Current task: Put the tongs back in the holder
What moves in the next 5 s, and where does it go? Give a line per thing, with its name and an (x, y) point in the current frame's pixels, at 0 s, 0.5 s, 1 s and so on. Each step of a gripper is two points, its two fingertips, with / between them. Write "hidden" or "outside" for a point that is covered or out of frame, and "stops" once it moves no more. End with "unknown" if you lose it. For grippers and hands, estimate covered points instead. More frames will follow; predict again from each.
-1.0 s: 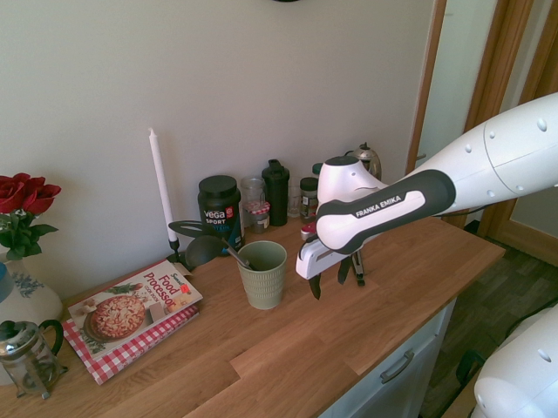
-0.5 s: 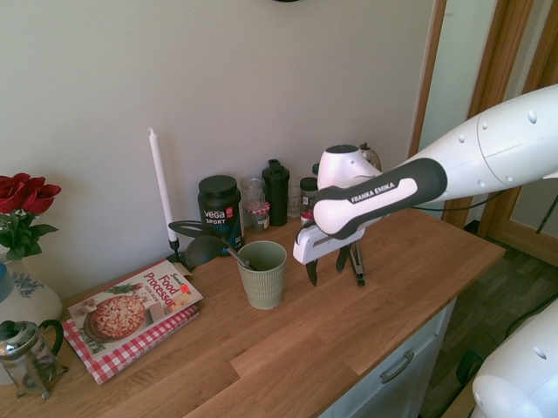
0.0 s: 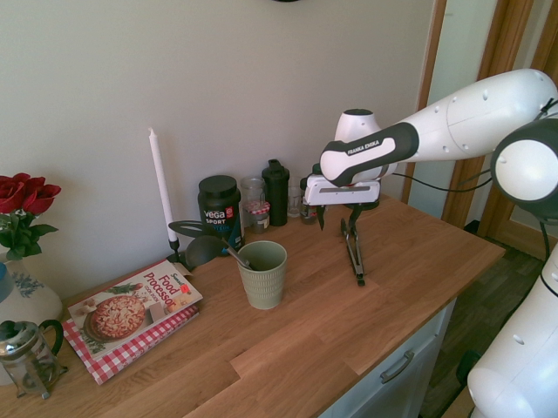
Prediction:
metal tongs with black tips: (353, 250) (353, 250) (353, 250) (352, 250) (348, 251) (348, 251) (347, 210) (307, 176) (280, 183) (257, 200) (250, 205)
robot gripper: (322, 230)/(350, 228) (329, 235)/(355, 234) (327, 241)/(353, 239) (330, 243)/(348, 242) (336, 244)/(344, 243) (339, 244)/(344, 243) (335, 203)/(341, 203) (293, 163)/(299, 160) (266, 163)/(273, 160) (245, 173)/(253, 170) (239, 177)/(247, 174)

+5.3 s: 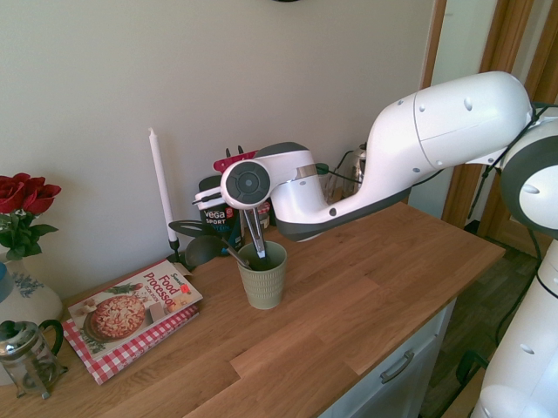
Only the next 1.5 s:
metal tongs with black tips: (248, 206) (250, 222) (252, 230) (252, 230)
robot gripper: (237, 178)/(246, 175) (235, 190)/(251, 185) (231, 186)/(262, 179) (234, 173)/(266, 167)

